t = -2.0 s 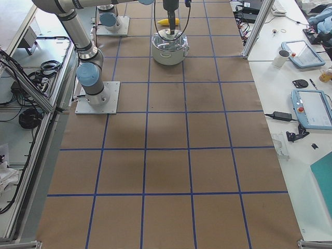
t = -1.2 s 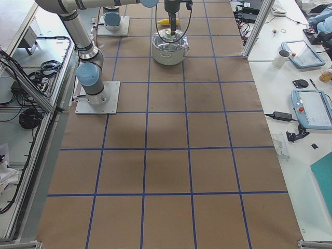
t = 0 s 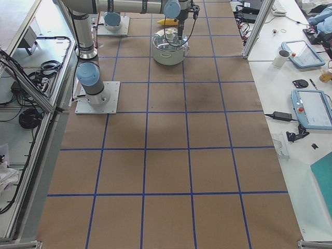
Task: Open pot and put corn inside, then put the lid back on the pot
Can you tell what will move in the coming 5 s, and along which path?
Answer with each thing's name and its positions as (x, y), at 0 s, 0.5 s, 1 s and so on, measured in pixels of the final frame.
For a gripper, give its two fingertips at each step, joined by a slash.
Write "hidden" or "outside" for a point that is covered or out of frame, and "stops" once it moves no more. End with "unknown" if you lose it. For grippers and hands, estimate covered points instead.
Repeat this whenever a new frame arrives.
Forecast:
robot's left gripper: (174, 18)/(174, 23) (172, 20)/(172, 25) (171, 22)/(171, 27) (170, 24)/(171, 27) (170, 20)/(170, 22) (168, 7)/(169, 9) outside outside outside/(171, 3) stops
robot's right gripper: (181, 31)/(180, 40) (180, 29)/(178, 37) (175, 29)/(173, 37) (171, 29)/(169, 36) (170, 30)/(168, 37) (170, 32)/(168, 38) stops

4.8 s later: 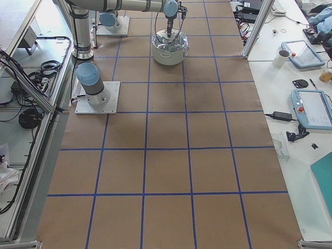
glass pot lid: (170, 40) (171, 38) (169, 38) (167, 38) (164, 38) (163, 38) (161, 37) (161, 38) (161, 38) (166, 37) (172, 36)
yellow corn cob: hidden hidden hidden (166, 19) (167, 23) (169, 30) (171, 37) (172, 42) (172, 48) stops
robot's left gripper: outside/(172, 2) outside/(172, 2) (171, 3)/(172, 6) (170, 15)/(170, 17) (170, 26)/(170, 28) (173, 35)/(173, 37) (175, 39)/(175, 42) (176, 35)/(176, 40) (182, 18)/(182, 25) outside/(187, 2) outside
robot's right gripper: (170, 34)/(169, 38) (172, 32)/(171, 36) (171, 29)/(171, 34) (167, 29)/(167, 34) (164, 28)/(164, 33) (163, 27)/(163, 33) (162, 28)/(162, 33) (160, 29)/(160, 34) (160, 29)/(160, 34) (170, 28)/(170, 33) (175, 27)/(175, 32)

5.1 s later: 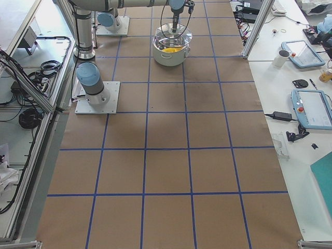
robot's right gripper: (175, 28)/(174, 33) (173, 31)/(172, 35) (170, 33)/(170, 37) (171, 32)/(171, 37) (172, 32)/(171, 37) (171, 33)/(170, 37) stops

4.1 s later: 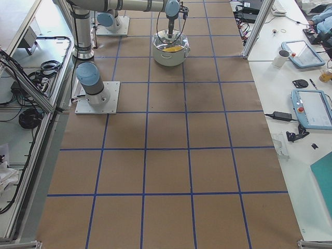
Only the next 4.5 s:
robot's right gripper: (171, 33)/(170, 39) (171, 31)/(170, 39) (169, 33)/(168, 41) (167, 36)/(167, 43) (169, 33)/(168, 40) (170, 25)/(170, 34) stops

